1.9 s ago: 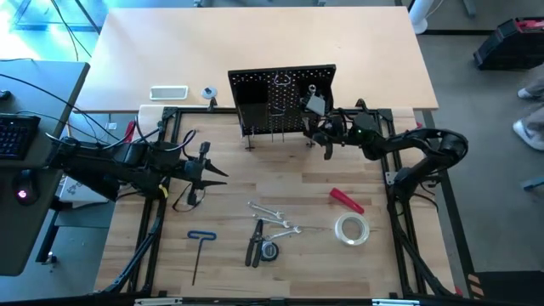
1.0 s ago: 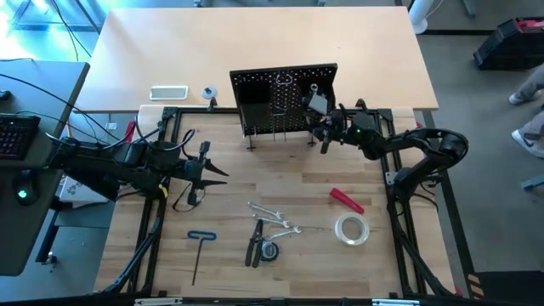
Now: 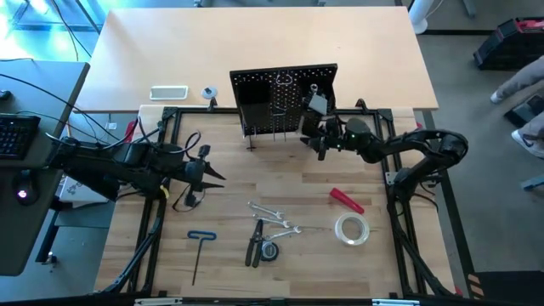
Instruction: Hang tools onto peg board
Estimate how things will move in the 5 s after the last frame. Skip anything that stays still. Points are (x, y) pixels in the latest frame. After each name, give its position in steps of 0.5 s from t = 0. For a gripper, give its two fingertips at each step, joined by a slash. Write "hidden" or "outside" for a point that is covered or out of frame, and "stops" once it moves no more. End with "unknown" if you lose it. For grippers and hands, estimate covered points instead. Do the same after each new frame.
robot's left gripper: (225, 179)/(224, 185) (226, 185)/(224, 191) (230, 191)/(228, 196) (235, 199)/(233, 206) (246, 202)/(243, 210) (254, 202)/(252, 210) (255, 200)/(253, 207) (254, 204)/(254, 206) stops
robot's right gripper: (300, 139)/(302, 134) (295, 155)/(297, 150) (294, 174)/(294, 168) (296, 199)/(294, 193) (299, 216)/(298, 208) (300, 220)/(299, 212) (298, 215)/(298, 207) (291, 222)/(291, 212) (277, 215)/(277, 203) (278, 211)/(278, 200) (279, 210)/(280, 204)

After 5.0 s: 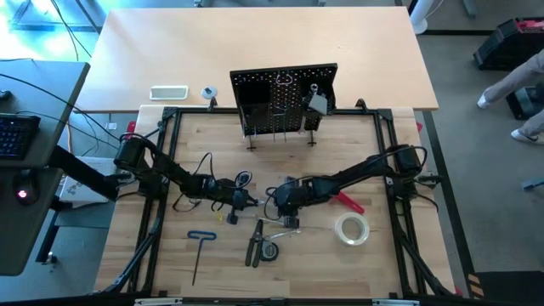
silver combination wrench: (269, 205) (270, 205) (273, 201) (274, 189) (277, 179) (279, 171) stops
robot's left gripper: (254, 205)/(254, 206) (255, 204)/(255, 206) (257, 190)/(256, 197) (259, 183)/(258, 190) (256, 163)/(257, 171) (254, 158)/(255, 165) (253, 153)/(254, 160) (266, 154)/(268, 161) (271, 154)/(273, 161) (275, 155)/(276, 162) (277, 161)/(278, 168)
robot's right gripper: (279, 210)/(280, 204) (280, 211)/(280, 205) (283, 206)/(284, 201) (282, 195)/(284, 189) (287, 188)/(289, 183) (286, 179)/(289, 174) (280, 173)/(284, 168) (277, 174)/(281, 168) (277, 174)/(281, 168) (277, 175)/(280, 169) (284, 171)/(288, 166)

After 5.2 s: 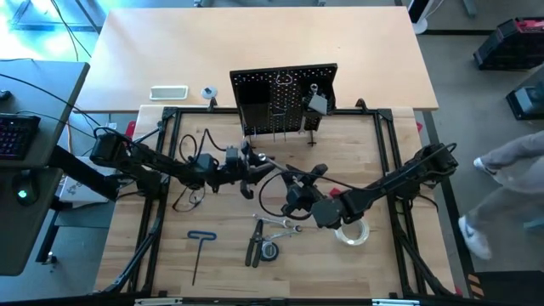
silver combination wrench: (277, 167) (275, 169) (273, 171) (270, 178) (270, 177) (273, 176) (276, 174) (278, 172) (281, 171) (286, 168) (304, 152)
robot's left gripper: (275, 157)/(276, 164) (275, 154)/(276, 160) (277, 163)/(277, 164) (279, 176)/(279, 176) (278, 176)/(278, 176) (281, 176)/(281, 176) (287, 179)/(287, 179) (287, 180)/(287, 180) (287, 175)/(286, 181) (286, 171)/(284, 181) (280, 165)/(278, 175)
robot's right gripper: (283, 171)/(287, 166) (278, 172)/(282, 167) (277, 175)/(281, 168) (278, 195)/(283, 182) (280, 199)/(284, 190) (279, 190)/(281, 182) (280, 190)/(281, 182) (280, 185)/(280, 185) (281, 180)/(281, 180) (283, 175)/(283, 174) (303, 159)/(303, 159)

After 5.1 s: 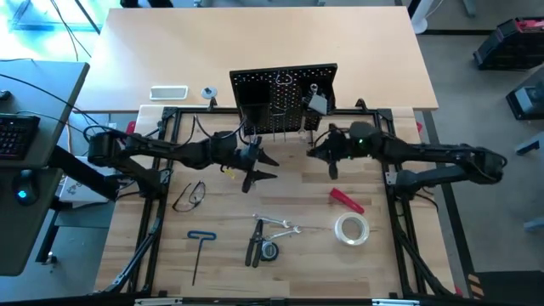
silver combination wrench: (308, 148) (309, 136) (309, 129) (309, 126) (308, 123) (307, 122) (306, 122) (305, 122) (303, 122) stops
robot's right gripper: (306, 153)/(306, 153) (311, 143)/(311, 143) (308, 138)/(308, 138) (310, 134)/(310, 133) (310, 131)/(310, 131) (311, 130)/(311, 128) (310, 131)/(311, 128) (310, 140)/(311, 136) (307, 154)/(308, 151) (308, 167)/(308, 163) (309, 186)/(309, 183)

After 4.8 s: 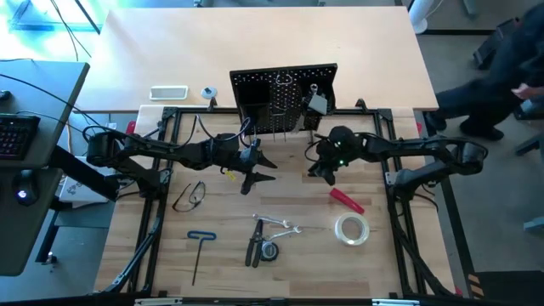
robot's left gripper: (277, 168)/(275, 178) (277, 168)/(275, 178) (278, 167)/(276, 177) (268, 186)/(265, 195) (252, 211)/(249, 221) (250, 223)/(247, 233) (257, 224)/(255, 234) (256, 218)/(254, 227) (255, 219)/(253, 228) (253, 223)/(251, 231) (253, 223)/(251, 232)
robot's right gripper: (308, 176)/(308, 173) (310, 198)/(311, 194) (306, 211)/(306, 206) (303, 222)/(303, 216) (294, 234)/(294, 228) (287, 235)/(286, 229) (277, 235)/(276, 229) (265, 235)/(266, 230) (257, 239)/(260, 235) (258, 237)/(261, 233) (265, 237)/(266, 235)

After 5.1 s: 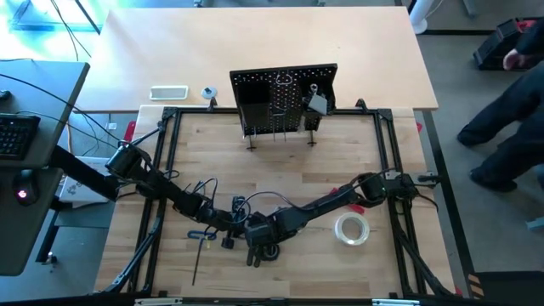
black tape roll: (270, 251) (272, 249) hidden hidden (274, 223) (273, 192) (284, 158) (300, 141) (312, 142) stops
robot's left gripper: (253, 223)/(251, 232) (255, 223)/(253, 232) (261, 223)/(259, 232) (262, 218)/(261, 227) (261, 209)/(261, 219) (252, 199)/(252, 208) (251, 199)/(251, 208) (251, 199)/(251, 208) (249, 199)/(249, 208) (249, 197)/(249, 206) (249, 193)/(250, 202)
robot's right gripper: (266, 237)/(266, 237) (266, 229)/(266, 229) (265, 224)/(265, 224) (280, 209)/(280, 209) (284, 192)/(284, 192) (285, 162)/(285, 162) (301, 134)/(301, 134) (314, 129)/(314, 129) (326, 134)/(326, 134) (323, 141)/(323, 141) (322, 132)/(322, 132)

